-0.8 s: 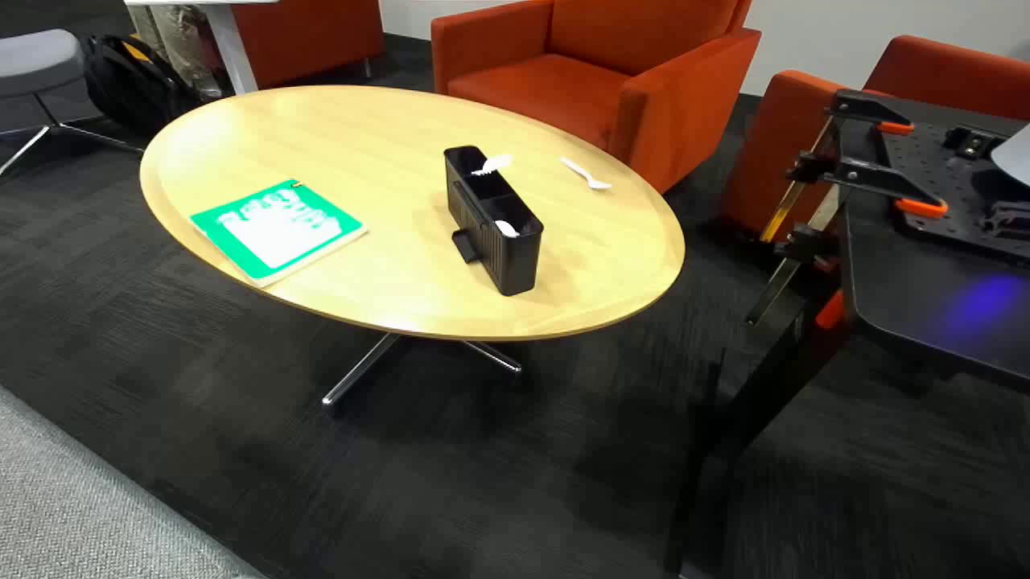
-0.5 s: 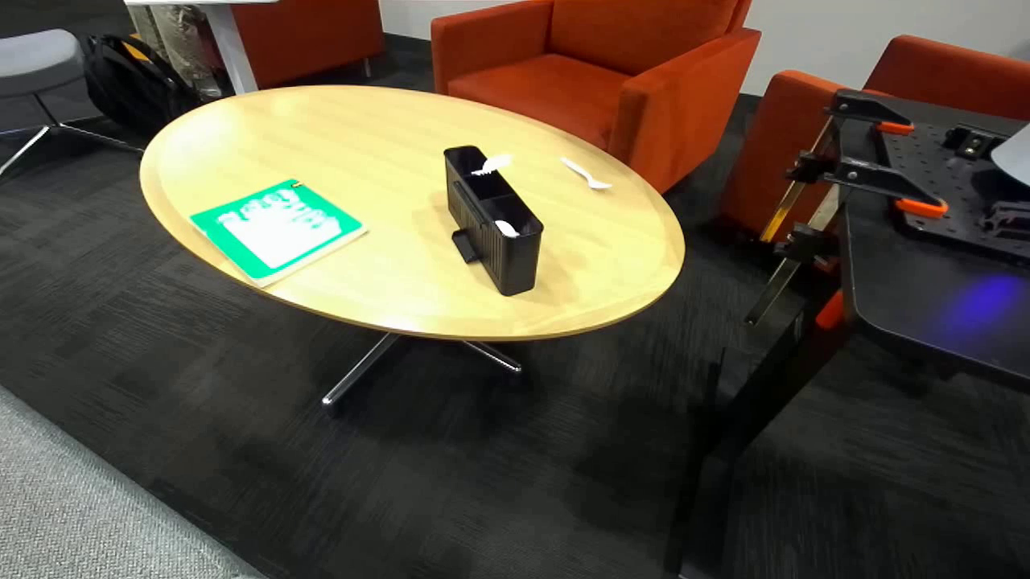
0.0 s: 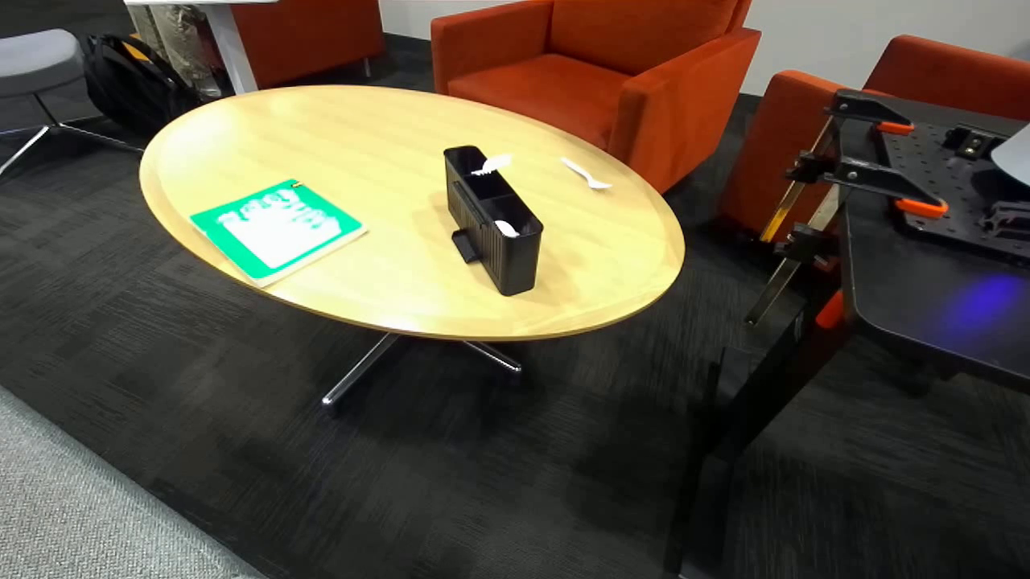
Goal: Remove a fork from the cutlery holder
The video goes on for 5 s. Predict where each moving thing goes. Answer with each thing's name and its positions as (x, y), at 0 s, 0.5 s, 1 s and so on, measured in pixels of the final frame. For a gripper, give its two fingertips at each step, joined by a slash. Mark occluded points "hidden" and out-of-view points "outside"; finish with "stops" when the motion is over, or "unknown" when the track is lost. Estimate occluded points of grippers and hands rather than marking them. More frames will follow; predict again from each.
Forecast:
white plastic fork: (488, 174) (488, 174) (488, 174) (488, 174) (488, 174) (488, 174) (488, 174) (488, 174) (486, 173) (481, 171) (484, 153)
gripper: outside outside outside (577, 44)/(547, 45) (570, 53)/(541, 55) (567, 97)/(538, 100) (548, 129)/(518, 131) (528, 150)/(500, 152) (510, 161)/(499, 162) (496, 159)/(494, 159) (497, 144)/(495, 144)

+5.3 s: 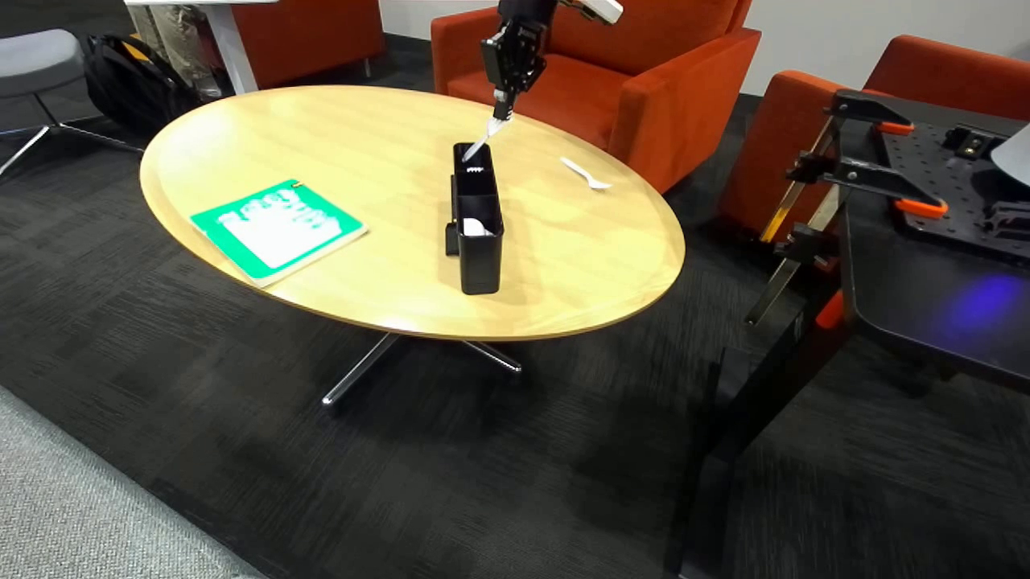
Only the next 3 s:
white plastic fork: (488, 135) (520, 81) (554, 84) (554, 120) (555, 156) (555, 170) (554, 169)
gripper: (503, 119)/(501, 119) (536, 61)/(535, 61) (562, 74)/(561, 74) (572, 127)/(570, 127) (565, 157)/(563, 158) (566, 142)/(548, 158) (569, 93)/(538, 115)

